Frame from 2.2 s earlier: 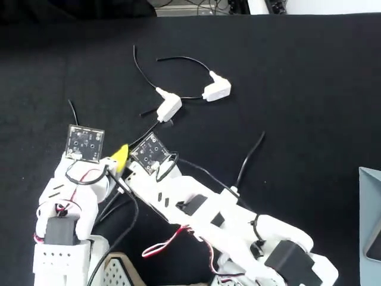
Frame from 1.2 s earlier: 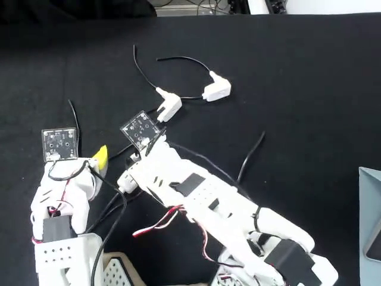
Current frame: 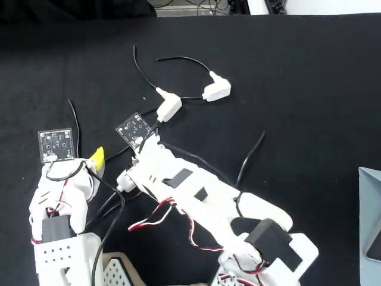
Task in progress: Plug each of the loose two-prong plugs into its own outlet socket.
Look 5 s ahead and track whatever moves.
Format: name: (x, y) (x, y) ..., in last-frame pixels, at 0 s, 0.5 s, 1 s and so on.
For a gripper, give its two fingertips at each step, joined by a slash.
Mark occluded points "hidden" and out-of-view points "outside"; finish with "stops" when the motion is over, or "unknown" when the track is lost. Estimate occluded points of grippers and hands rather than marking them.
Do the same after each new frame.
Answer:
white outlet socket with black cord: (128, 179) (149, 127) (190, 111) stops
white two-prong plug with black cord: (136, 164) hidden hidden hidden hidden (199, 102) (199, 102) hidden hidden hidden hidden
white outlet socket with black cord: hidden hidden hidden hidden hidden (76, 173) (76, 173) (78, 167) (80, 159) (82, 156) (82, 156)
left gripper: (102, 147)/(67, 150) (99, 147)/(64, 151) (99, 147)/(64, 151) (95, 147)/(60, 151) (91, 146)/(56, 152) stops
right gripper: (131, 164)/(142, 163) (154, 117)/(166, 114) (193, 102)/(206, 101) (174, 129)/(187, 126) (155, 156)/(168, 150) (141, 176)/(152, 167) (137, 184)/(139, 174) (156, 173)/(161, 165) (182, 158)/(191, 152) (191, 150)/(202, 146) (192, 153)/(203, 149)

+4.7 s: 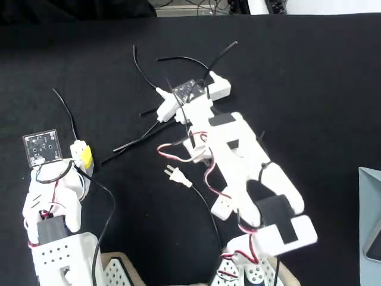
white two-prong plug with black cord: hidden hidden hidden hidden hidden (146, 149) (151, 151) (156, 153) (161, 155) stops
left gripper: (89, 146)/(54, 153) (89, 146)/(54, 153) (89, 146)/(54, 153) (96, 139)/(62, 147) (126, 135)/(93, 136) (121, 137)/(85, 138) (103, 141)/(72, 143) (84, 145)/(58, 148) (70, 147)/(48, 150) (78, 138)/(49, 141) (86, 140)/(58, 144)
right gripper: (190, 149)/(202, 145) (193, 155)/(204, 152) (193, 157)/(204, 154) (157, 126)/(168, 119) (127, 139)/(137, 132) (139, 154)/(148, 144) (145, 156)/(154, 146) (150, 158)/(159, 148) (155, 160)/(164, 150) stops

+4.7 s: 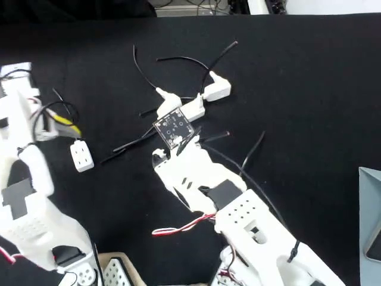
white outlet socket with black cord: (82, 156) (83, 156) (87, 155) (108, 162) (115, 167) (116, 168) (116, 168) (116, 168) hidden hidden hidden
white two-prong plug with black cord: (161, 155) (161, 155) (161, 156) (166, 153) (170, 150) (163, 151) hidden hidden hidden hidden hidden
left gripper: (81, 135)/(49, 137) (89, 144)/(64, 148) (98, 149)/(79, 154) (117, 161)/(101, 157) (128, 165)/(106, 160) (97, 157)/(68, 158) (74, 159)/(39, 160) (66, 158)/(34, 166) stops
right gripper: (155, 160)/(164, 150) (155, 160)/(164, 150) (155, 160)/(164, 151) (159, 158)/(168, 148) (163, 155)/(172, 145) (139, 163)/(148, 153) (111, 173)/(120, 165) (106, 172)/(118, 167) (107, 173)/(119, 169) stops

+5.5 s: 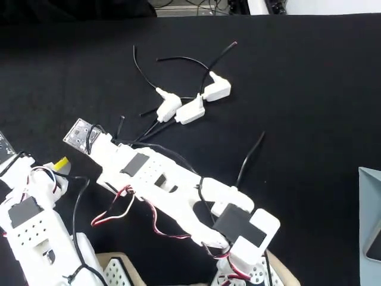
white two-prong plug with black cord: hidden (125, 108) (115, 104) hidden (112, 103) stops
white two-prong plug with black cord: hidden (178, 176) (178, 176) hidden hidden hidden (160, 180) stops
white outlet socket with plug inserted: (168, 105) (188, 78) (192, 72) stops
white outlet socket with plug inserted: (217, 88) (230, 83) (233, 82) stops
right gripper: (108, 174)/(120, 171) (120, 123)/(131, 116) (118, 116)/(129, 105) (139, 148)/(155, 135) (170, 179)/(186, 166) (170, 184)/(187, 173) (170, 183)/(187, 171) (186, 178)/(204, 167) (188, 198)/(201, 184) (179, 201)/(196, 189) (185, 204)/(201, 196)

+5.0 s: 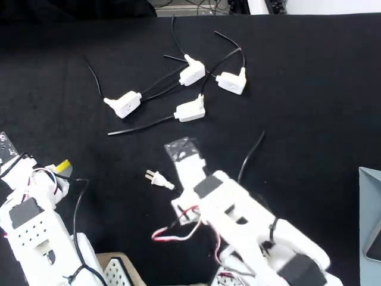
white two-prong plug with black cord: (160, 180) (160, 173) (159, 168) (157, 174) (155, 187) (153, 201) (152, 210) (152, 223) (151, 219) stops
right gripper: (185, 204)/(201, 196) (192, 177)/(205, 171) (193, 161)/(204, 156) (186, 165)/(198, 161) (177, 178)/(189, 174) (168, 191)/(180, 187) (156, 204)/(168, 201) (152, 219)/(166, 214) (153, 215)/(168, 210) (159, 225)/(170, 211) (156, 222)/(169, 212)

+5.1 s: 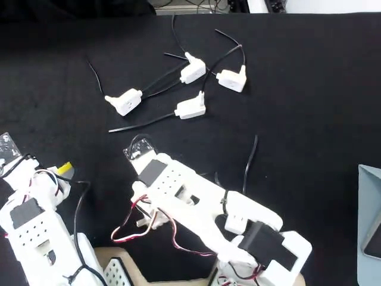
white two-prong plug with black cord: (152, 219) (152, 219) (152, 219) hidden hidden hidden (118, 153) (124, 173) stops
left gripper: (71, 163)/(38, 170) (85, 164)/(51, 167) (136, 201)/(107, 189) (147, 212)/(125, 199) (147, 215)/(134, 205) (148, 219)/(143, 212) (124, 164)/(114, 157) (157, 168)/(117, 167) (86, 157)/(49, 163) (65, 159)/(31, 169) (64, 162)/(31, 172)
right gripper: (155, 220)/(169, 212) (181, 181)/(199, 175) (248, 154)/(269, 156) (262, 151)/(284, 154) (263, 154)/(284, 157) (263, 156)/(285, 159) (263, 156)/(285, 159) (264, 156)/(286, 159) (203, 157)/(224, 159) (148, 159)/(168, 159) (129, 154)/(150, 156)

